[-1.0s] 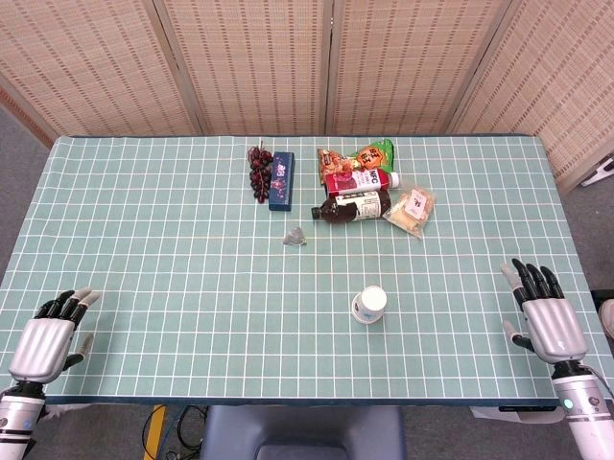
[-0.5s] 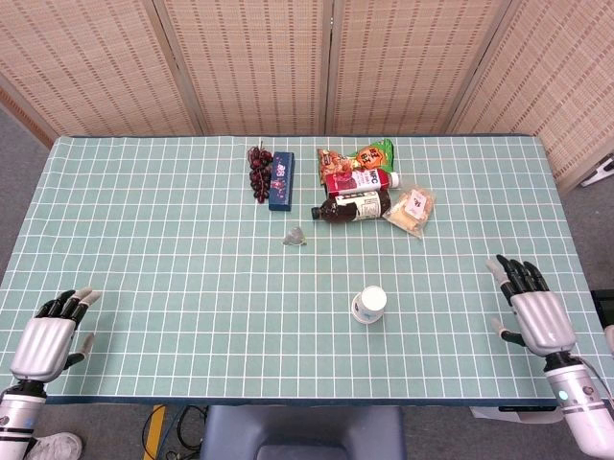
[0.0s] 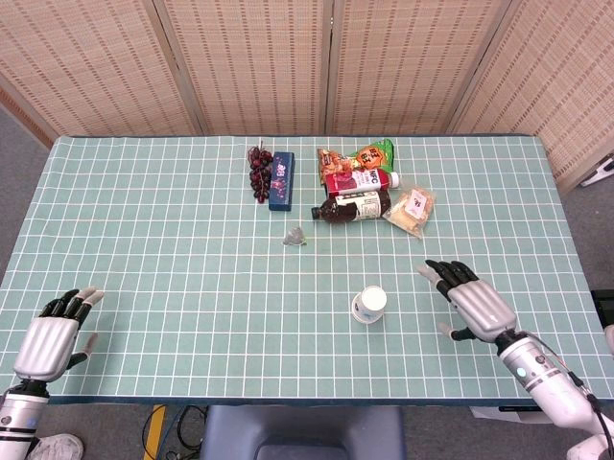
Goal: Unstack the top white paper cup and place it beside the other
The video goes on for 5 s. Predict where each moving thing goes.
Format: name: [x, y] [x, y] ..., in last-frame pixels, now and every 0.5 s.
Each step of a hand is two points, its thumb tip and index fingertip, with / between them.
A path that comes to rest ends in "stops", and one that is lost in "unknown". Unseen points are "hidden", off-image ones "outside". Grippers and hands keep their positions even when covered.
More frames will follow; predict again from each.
white paper cup: [369, 304] [369, 304] [369, 304] [369, 304] [369, 304] [369, 303] [369, 301] [382, 287] [405, 291] [416, 298] [412, 301]
right robot hand: [440, 325]/[418, 268] [408, 321]/[384, 265] [396, 318]/[372, 270] [386, 318]/[364, 275] [382, 315]/[364, 280] [380, 312]/[365, 281] [380, 310]/[366, 280] [395, 298]/[381, 265] [417, 305]/[406, 271] [427, 309]/[417, 277] [422, 311]/[413, 280]

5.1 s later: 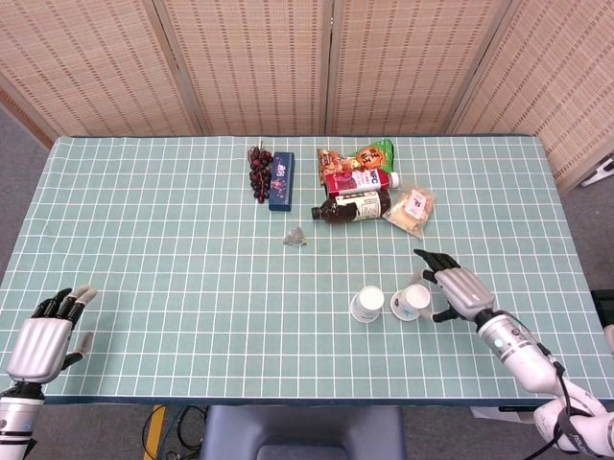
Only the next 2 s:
left robot hand: [90, 334]/[96, 291] [89, 334]/[95, 291] [89, 334]/[95, 290] [83, 327]/[86, 284] [77, 326]/[80, 283]
right robot hand: [421, 311]/[412, 281] [421, 311]/[408, 260] [435, 310]/[422, 253] [488, 321]/[485, 262] [494, 330]/[491, 272]

